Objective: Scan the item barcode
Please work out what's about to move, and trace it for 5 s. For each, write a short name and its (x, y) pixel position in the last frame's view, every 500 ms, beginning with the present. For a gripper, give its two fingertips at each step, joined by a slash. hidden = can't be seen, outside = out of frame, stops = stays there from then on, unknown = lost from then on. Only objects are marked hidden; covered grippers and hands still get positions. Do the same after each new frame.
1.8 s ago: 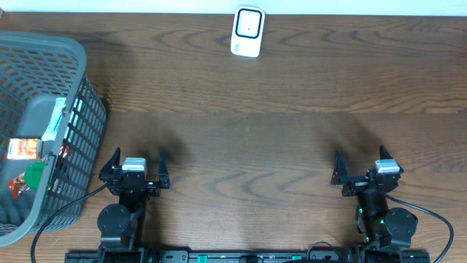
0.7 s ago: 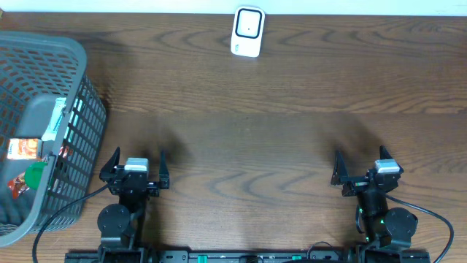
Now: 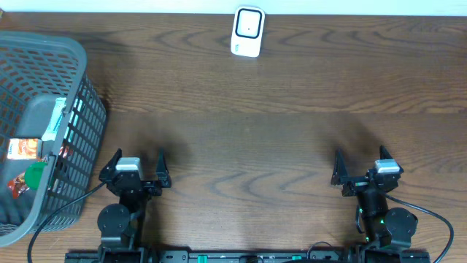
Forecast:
green-lidded jar: (39, 175) (39, 175) (39, 175) hidden hidden (39, 175) (39, 175) (39, 175) hidden (29, 164) (36, 168)
robot's left gripper: (122, 151)/(160, 150) (136, 145)/(173, 147) (151, 136)/(186, 135) (24, 122)/(69, 89) outside (15, 195)/(29, 157) (23, 191)/(37, 155) (40, 198)/(55, 165) (46, 198)/(58, 172) (37, 189)/(49, 163) outside

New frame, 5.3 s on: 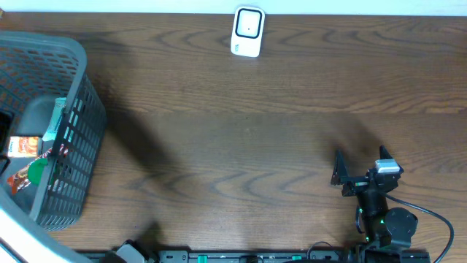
green-lidded jar: (42, 171) (42, 171) hidden hidden hidden (32, 163) hidden (215, 90) (241, 120) (250, 122) (250, 122)
robot's left gripper: outside/(3, 118) (27, 187)/(44, 151) (40, 197)/(57, 164) (47, 199)/(63, 167) (50, 193)/(61, 172) (12, 152)/(21, 126) (78, 81)/(94, 61) (203, 94)/(227, 86) (231, 127)/(252, 118) (239, 140)/(259, 117) (231, 96)/(263, 75)

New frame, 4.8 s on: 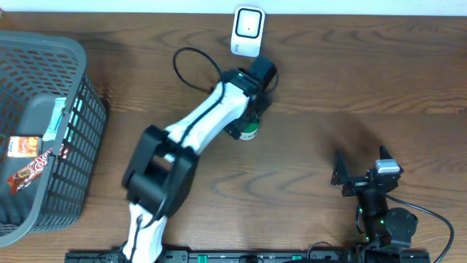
light blue wipes packet: (61, 120) hidden (61, 120) (61, 120) (61, 120) (61, 120) (52, 111) (27, 87) (3, 64) (200, 59) (289, 104)
robot's left gripper: (236, 129)/(258, 105) (90, 78)/(125, 46) outside/(10, 104) (28, 142)/(42, 107) (51, 147)/(64, 115) (54, 146)/(66, 115) (61, 134)/(68, 113) (60, 125)/(61, 123) outside (189, 67)/(191, 66) (278, 104)/(280, 104)

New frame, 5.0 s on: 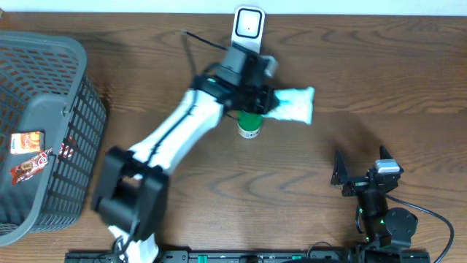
light blue wipes packet: (289, 104) (299, 134) stops
red candy bar: (41, 161) (41, 161) (41, 161) (41, 161) (41, 161) (41, 161) (41, 161) (41, 163) (33, 132) (48, 88) (149, 47)
robot's left gripper: (278, 104)/(280, 104) (278, 109)/(297, 114) (187, 39)/(227, 43) (9, 121)/(26, 78) (62, 161)/(66, 127) (47, 174)/(46, 143) (49, 178)/(50, 149) (48, 168)/(49, 167) (29, 144)/(29, 142) (9, 92)/(9, 91) (150, 51)/(151, 51)

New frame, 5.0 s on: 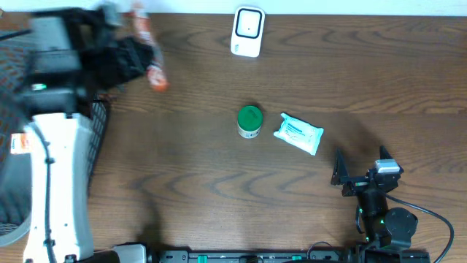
red candy bar: (149, 47) (209, 95) (222, 123) (226, 125) stops
robot's left gripper: (150, 51)/(151, 51) (209, 98)/(210, 98) (223, 124)/(224, 124) (226, 129)/(227, 129) (222, 122)/(236, 115) (208, 93)/(229, 84) (145, 62)/(176, 46) (58, 98)/(91, 63) (33, 92)/(76, 59) outside/(19, 92) outside/(1, 129)

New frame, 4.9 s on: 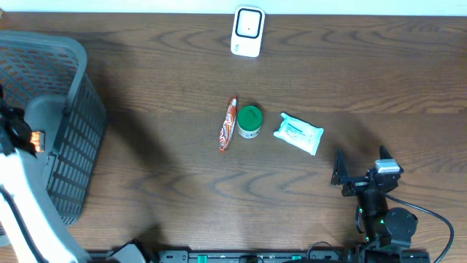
small orange packet: (26, 142) (26, 142) hidden hidden hidden hidden (186, 103) (200, 124) stops
robot's left gripper: outside (14, 164)/(14, 128) (25, 154)/(24, 122) (28, 147)/(28, 123) (19, 135)/(20, 121) (44, 67)/(49, 49) (186, 106)/(197, 96) (195, 136)/(202, 114) (194, 122)/(208, 93) (132, 56)/(167, 30) (33, 54)/(79, 23)
robot's right gripper: (339, 150)/(379, 146) (339, 150)/(379, 146) (339, 150)/(379, 146) (339, 150)/(379, 146) (339, 150)/(379, 146) (339, 150)/(379, 146) (339, 150)/(379, 146) (339, 150)/(379, 146) (339, 150)/(379, 146) (340, 149)/(380, 146) (336, 148)/(371, 139)

